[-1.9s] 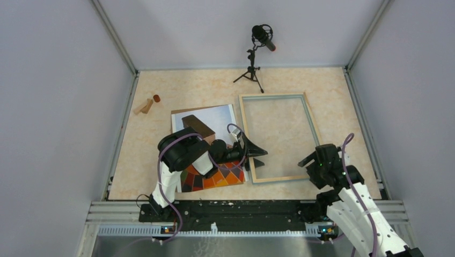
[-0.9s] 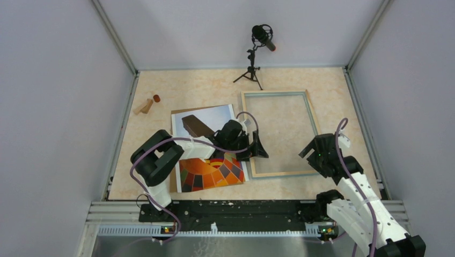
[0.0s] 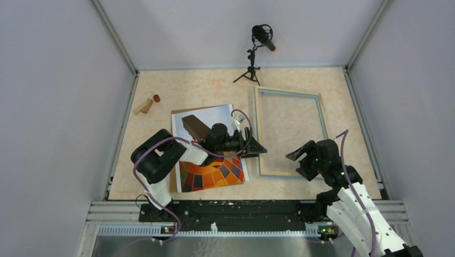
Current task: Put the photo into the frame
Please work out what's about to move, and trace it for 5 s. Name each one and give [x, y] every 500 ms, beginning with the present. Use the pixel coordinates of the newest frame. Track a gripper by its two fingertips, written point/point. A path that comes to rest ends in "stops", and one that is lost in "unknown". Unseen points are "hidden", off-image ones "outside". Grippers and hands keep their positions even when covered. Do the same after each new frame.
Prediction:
wooden picture frame: [293, 133] [296, 134] [298, 133] [295, 132] [288, 132] [285, 132] [286, 129] [286, 121] [287, 119] [288, 121] [288, 122]
robot's left gripper: [261, 153]/[267, 150] [262, 151]/[267, 147] [262, 148]/[265, 146] [259, 143]/[261, 142] [249, 143]/[250, 141] [244, 143]/[246, 141] [246, 140]/[247, 138] [258, 132]/[261, 127] [267, 118]/[271, 114] [268, 118]/[271, 112] [267, 122]/[269, 116]
robot's right gripper: [287, 156]/[296, 169] [285, 156]/[296, 168] [280, 143]/[293, 149] [288, 152]/[305, 160] [312, 137]/[329, 150] [319, 131]/[329, 137] [319, 129]/[322, 132] [317, 129]/[318, 130] [317, 128]/[318, 129] [317, 127]/[319, 129] [316, 125]/[328, 134]

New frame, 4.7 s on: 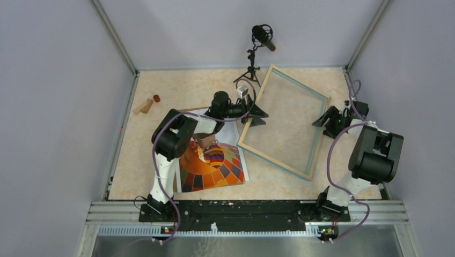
wooden picture frame: [288, 122] [289, 123] [288, 123] [286, 126] [285, 127] [285, 127] [285, 127] [285, 128] [285, 129] stops
robot's left gripper: [266, 122]/[268, 115] [266, 123]/[268, 117] [265, 123]/[267, 117] [263, 127]/[266, 120] [263, 128]/[265, 122] [263, 127]/[265, 121] [263, 127]/[265, 121] [262, 128]/[265, 122] stops
robot's right gripper: [313, 124]/[322, 132] [327, 112]/[342, 122] [308, 87]/[319, 95] [309, 92]/[321, 100] [301, 87]/[312, 95] [298, 85]/[309, 92] [297, 84]/[308, 91] [297, 85]/[306, 92] [297, 89]/[307, 95] [296, 91]/[306, 97] [290, 101]/[300, 108]

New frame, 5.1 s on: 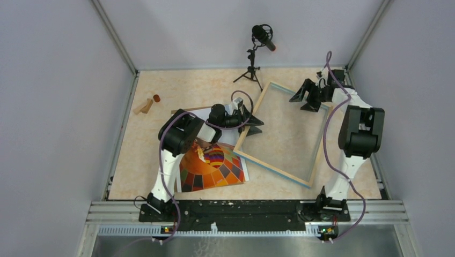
robot's left gripper: [262, 129]/[263, 122] [261, 125]/[261, 117] [259, 126]/[259, 119] [260, 123]/[259, 113] [261, 122]/[260, 115] [262, 123]/[260, 112] [268, 121]/[266, 112] [265, 123]/[264, 115] stops
robot's right gripper: [290, 101]/[300, 108] [300, 99]/[313, 107] [318, 122]/[333, 131] [307, 126]/[317, 136] [306, 125]/[316, 134] [305, 124]/[315, 134] [306, 123]/[316, 133] [307, 124]/[319, 134] [309, 97]/[324, 105] [294, 85]/[305, 91] [293, 87]/[303, 92]

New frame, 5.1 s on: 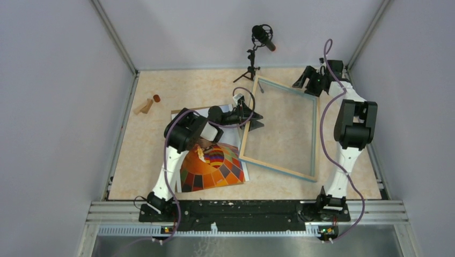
wooden picture frame: [282, 127] [282, 127] [283, 127] [282, 128] [281, 130] [284, 132] [302, 135] [308, 138] stops
robot's left gripper: [263, 123]/[262, 116] [263, 123]/[262, 116] [263, 123]/[262, 116] [262, 125]/[262, 119] [261, 130]/[261, 120] [255, 130]/[266, 121] [261, 134]/[279, 134] [235, 125]/[255, 130] [191, 159]/[211, 160] [203, 172]/[220, 166] [207, 172]/[222, 163]
robot's right gripper: [293, 86]/[303, 92] [292, 85]/[303, 90] [292, 86]/[302, 92] [290, 93]/[299, 99] [294, 89]/[305, 96] [298, 96]/[311, 103] [303, 107]/[318, 113] [297, 121]/[313, 126] [246, 152]/[260, 151] [239, 165]/[250, 166] [237, 169]/[246, 171]

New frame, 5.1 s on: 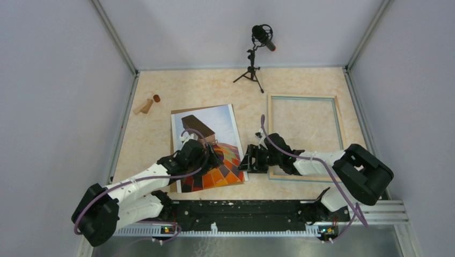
hot-air balloon photo: [209, 148] [209, 147] [208, 147] [209, 146] [223, 143] [289, 127] [322, 124] [315, 135] [314, 135] [313, 134] [309, 133]
robot's left gripper: [207, 172]/[222, 163] [208, 171]/[223, 163] [208, 171]/[223, 163] [208, 171]/[223, 165] [211, 154]/[226, 155] [209, 137]/[225, 145] [201, 134]/[218, 144] stops
robot's right gripper: [237, 169]/[246, 170] [233, 165]/[240, 168] [233, 160]/[241, 163] [227, 154]/[231, 156] [246, 145]/[246, 145] [326, 116]/[326, 116] [327, 124]/[327, 124] [297, 142]/[297, 142] [294, 141]/[294, 140] [294, 139]/[294, 139] [283, 143]/[297, 139]

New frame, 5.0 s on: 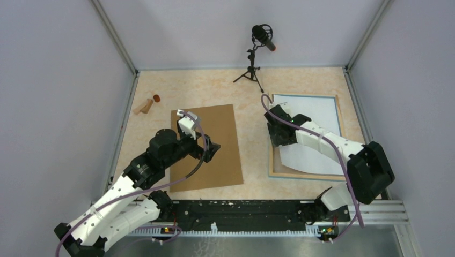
brown backing board: [205, 147] [205, 147] [205, 147] [204, 147] [203, 146] [205, 145] [212, 146] [219, 146] [224, 144] [230, 142] [237, 141]
robot's left gripper: [202, 135]/[219, 145] [203, 137]/[221, 145] [184, 145]/[204, 144] [159, 153]/[174, 141] [166, 156]/[179, 142] [170, 151]/[181, 138] [178, 154]/[189, 141] [186, 156]/[198, 144] [193, 158]/[205, 146] [205, 165]/[216, 152] [205, 168]/[217, 156]
robot's right gripper: [279, 143]/[296, 139] [256, 155]/[273, 158] [235, 163]/[252, 165] [227, 159]/[243, 161] [222, 158]/[236, 160] [223, 158]/[236, 159] [231, 157]/[244, 158] [240, 162]/[254, 163] [245, 148]/[254, 150] [246, 150]/[253, 153] [254, 152]/[259, 153]

